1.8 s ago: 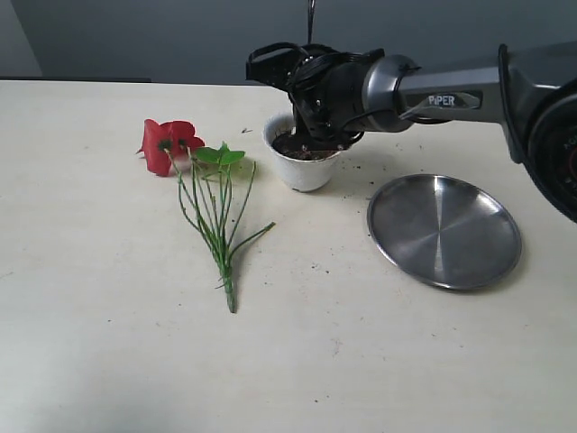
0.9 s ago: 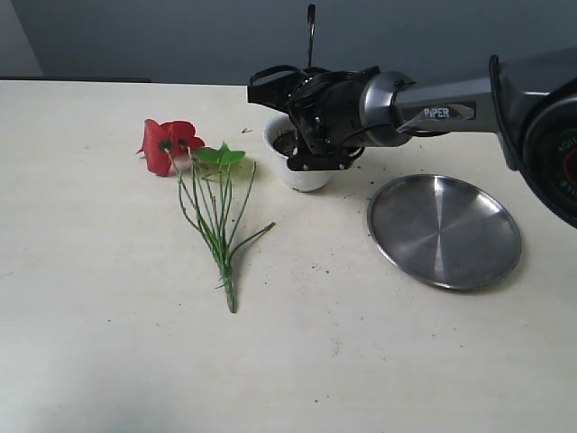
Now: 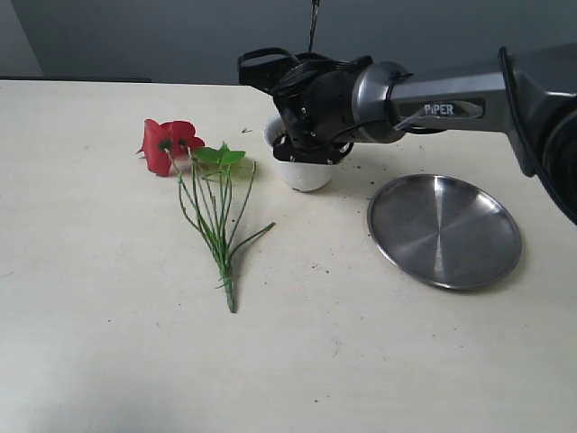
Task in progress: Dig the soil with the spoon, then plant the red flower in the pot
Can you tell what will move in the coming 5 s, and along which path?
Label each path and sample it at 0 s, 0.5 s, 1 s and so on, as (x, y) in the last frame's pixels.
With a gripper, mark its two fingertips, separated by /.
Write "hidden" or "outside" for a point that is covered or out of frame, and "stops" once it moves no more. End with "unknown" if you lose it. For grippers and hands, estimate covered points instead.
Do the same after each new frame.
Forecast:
metal spoon: (307, 74) (321, 73) (338, 79) (350, 87) hidden hidden hidden hidden hidden hidden (367, 125)
right gripper: (302, 87)/(307, 84) (313, 86)/(318, 86) (328, 88)/(332, 89) (342, 96)/(345, 100) (346, 103)/(348, 108) (347, 105)/(348, 109) (348, 106)/(349, 110) (342, 107)/(342, 111) (338, 107)/(339, 112) (355, 109)/(356, 113) (361, 117)/(360, 122)

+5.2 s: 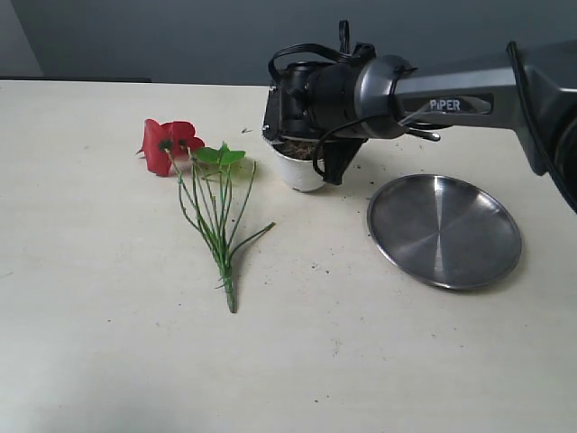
metal spoon: (367, 125) (369, 129) (356, 146) (334, 124) (333, 119) (331, 114) (353, 100) (408, 74) (455, 79) (477, 112) (473, 137)
right gripper: (360, 122)/(359, 126) (362, 124)/(360, 130) (357, 143)/(352, 148) (335, 122)/(330, 126) (335, 116)/(329, 120) (334, 110)/(327, 113) (356, 93)/(348, 95) (411, 58)/(403, 59) (458, 61)/(449, 61) (481, 97)/(472, 97) (476, 126)/(467, 126)

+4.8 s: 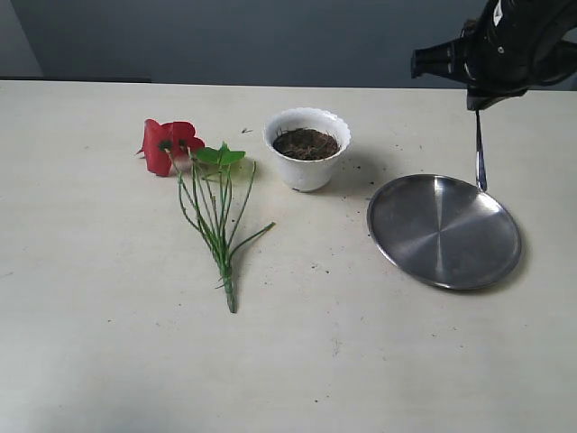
metal spoon: (478, 123) (465, 159) (452, 196) (452, 206) (450, 210) (446, 207) (445, 209) (442, 219) (443, 227) stops
right gripper: (481, 109)/(472, 109) (468, 151)/(460, 151) (455, 193)/(447, 193) (456, 207)/(448, 207) (455, 215)/(447, 215) (452, 214)/(444, 214) (451, 216)/(443, 216) (448, 226)/(440, 226) (450, 235)/(442, 235) (450, 234)/(441, 234) (452, 228)/(437, 228)

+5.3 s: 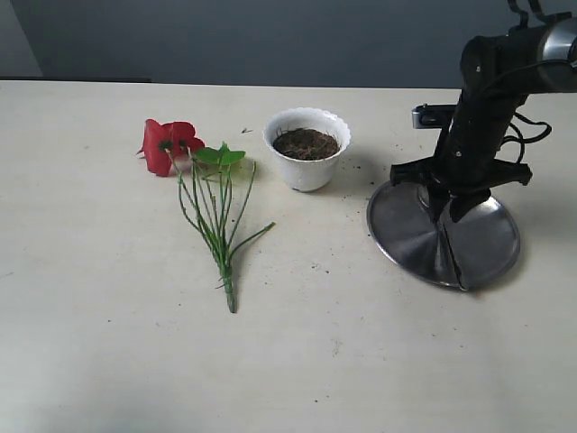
right gripper: (455, 222)/(435, 222) (459, 129)/(452, 129) outside outside outside outside outside outside outside outside outside

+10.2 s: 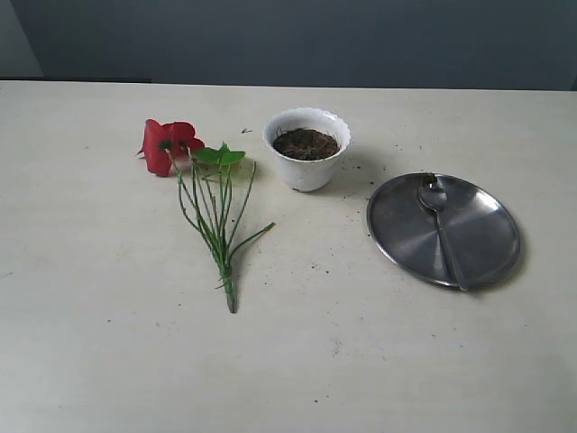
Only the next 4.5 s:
left gripper: outside outside (39, 32)/(41, 26) (75, 79)/(77, 75) (100, 104)/(103, 100) (134, 136)/(139, 133) (173, 171)/(178, 169) (200, 193)/(207, 192) (212, 193)/(219, 193) (224, 194)/(231, 194)

